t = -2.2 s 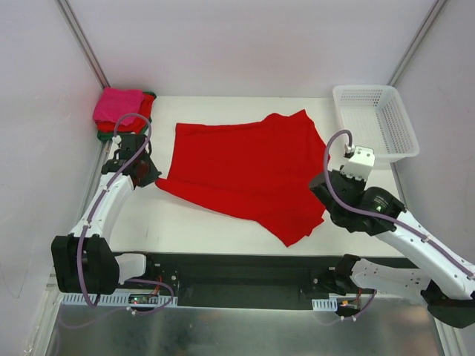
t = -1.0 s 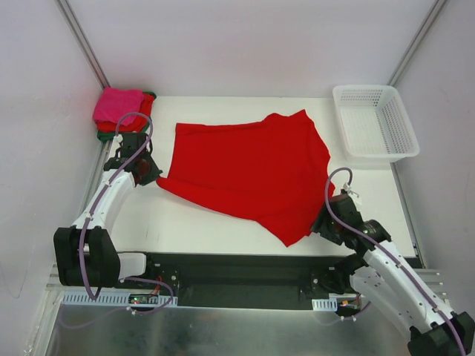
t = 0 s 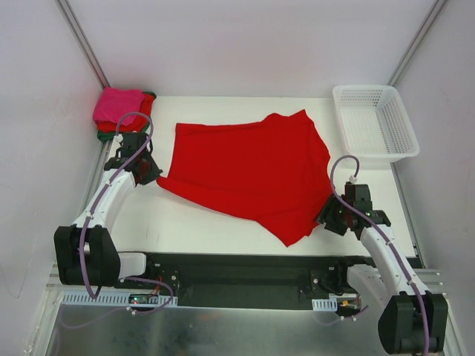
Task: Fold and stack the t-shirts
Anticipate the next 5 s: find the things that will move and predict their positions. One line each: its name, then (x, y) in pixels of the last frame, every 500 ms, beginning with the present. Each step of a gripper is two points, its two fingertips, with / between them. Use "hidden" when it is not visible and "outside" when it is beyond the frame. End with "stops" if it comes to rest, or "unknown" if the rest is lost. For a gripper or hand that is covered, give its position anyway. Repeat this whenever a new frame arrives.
red t-shirt: (255, 172) (255, 172) (255, 172) (255, 172) (255, 172) (255, 172) (255, 170) (255, 166) (254, 162) (254, 159) (253, 157)
robot's right gripper: (314, 219)/(325, 226) (316, 218)/(326, 225) (319, 219)/(323, 221) (318, 220)/(323, 223) (320, 221)/(323, 224) (321, 222)/(321, 222) (327, 209)/(327, 209) (333, 188)/(333, 188) (332, 175)/(332, 175) (330, 152)/(330, 152) (326, 143)/(326, 143)

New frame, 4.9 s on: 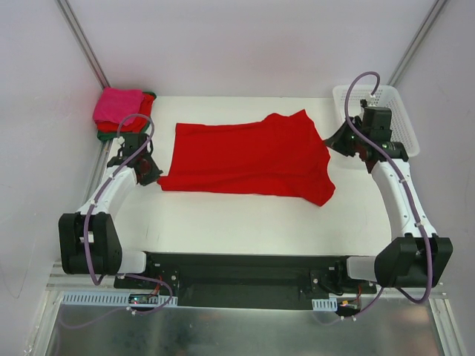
robot's left gripper: (156, 177)/(156, 177) (160, 167)/(160, 167) (163, 164)/(164, 164) (168, 159)/(168, 159) (170, 155)/(170, 155) (170, 148)/(179, 142) (159, 156)/(179, 144) (190, 160)/(190, 160) (193, 165)/(194, 165) (194, 168)/(194, 168) (194, 172)/(194, 172)
robot's right gripper: (326, 143)/(326, 143) (327, 141)/(327, 141) (331, 137)/(331, 137) (330, 139)/(330, 139) (329, 141)/(329, 141) (322, 142)/(334, 147) (320, 138)/(336, 143) (300, 168)/(300, 168) (288, 181)/(288, 181) (285, 187)/(285, 187) (282, 187)/(282, 187)

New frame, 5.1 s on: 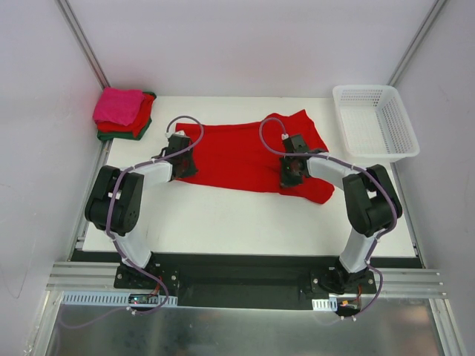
red t-shirt: (254, 156) (255, 162) (252, 178) (252, 184) stops
robot's left gripper: (194, 172)/(194, 172) (192, 177)/(193, 177) (185, 194)/(185, 194) (180, 199)/(180, 199) stops
robot's right gripper: (282, 187)/(282, 187) (281, 196)/(281, 196) (283, 214)/(283, 214) (287, 218)/(291, 218) (296, 206)/(305, 206) (295, 206)/(303, 206) (294, 208)/(302, 208) (298, 209)/(298, 209) (300, 202)/(300, 202) (292, 186)/(292, 186) (287, 176)/(287, 176)

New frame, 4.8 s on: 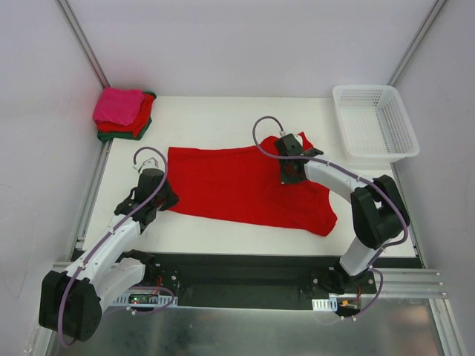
robot's left gripper: (177, 196)/(177, 196) (177, 197)/(177, 197) (177, 197)/(177, 197) (177, 198)/(177, 198) (180, 198)/(180, 198) (186, 200)/(187, 200) (188, 202)/(188, 202) (189, 201)/(189, 201) (188, 201)/(188, 201) (183, 209)/(183, 209) (174, 210)/(174, 210)
robot's right gripper: (288, 181)/(288, 181) (284, 171)/(284, 171) (278, 173)/(291, 171) (285, 175)/(297, 174) (295, 191)/(301, 191) (298, 198)/(298, 198) (297, 200)/(297, 200) (297, 197)/(297, 197) (300, 197)/(300, 197) (302, 197)/(302, 197) (304, 197)/(304, 197)

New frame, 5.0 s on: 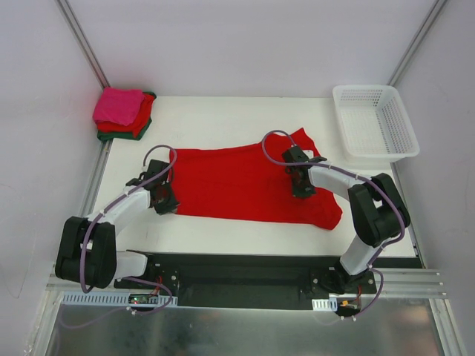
red t-shirt: (255, 182) (255, 182) (255, 182) (255, 182) (255, 182) (255, 182) (255, 182) (255, 182) (253, 182) (245, 186) (239, 189)
robot's left gripper: (175, 210)/(175, 210) (165, 204)/(166, 204) (167, 200)/(168, 200) (184, 191)/(184, 191) (215, 177)/(215, 177) (224, 168)/(225, 167) (226, 173)/(226, 173) (225, 172)/(225, 172) (218, 177)/(219, 177) (207, 194)/(207, 194) (208, 208)/(208, 208)
robot's right gripper: (304, 197)/(304, 197) (305, 197)/(305, 197) (306, 198)/(306, 198) (304, 186)/(304, 186) (281, 199)/(281, 199) (278, 201)/(278, 201) (277, 200)/(277, 200) (278, 201)/(278, 201) (278, 198)/(278, 198) (278, 192)/(278, 192) (277, 185)/(277, 185)

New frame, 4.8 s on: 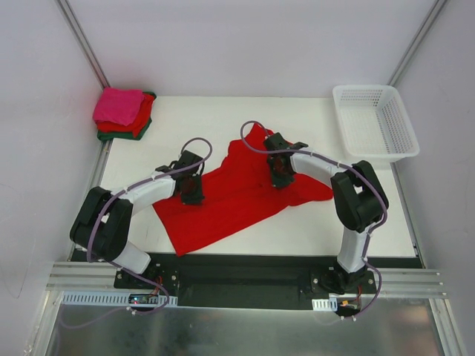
robot's left gripper: (202, 204)/(202, 204) (213, 214)/(213, 214) (216, 218)/(216, 218) (238, 219)/(239, 219) (259, 225)/(259, 225) (276, 225)/(276, 225) (244, 189)/(245, 189) (232, 183)/(233, 183) (247, 215)/(247, 215) (249, 222)/(249, 222) (242, 227)/(243, 227)
robot's right gripper: (279, 188)/(279, 188) (275, 184)/(275, 184) (272, 183)/(272, 183) (269, 182)/(269, 182) (268, 181)/(268, 181) (265, 176)/(265, 176) (286, 161)/(287, 160) (292, 178)/(293, 178) (278, 169)/(278, 168) (274, 169)/(274, 169) (278, 167)/(279, 167)

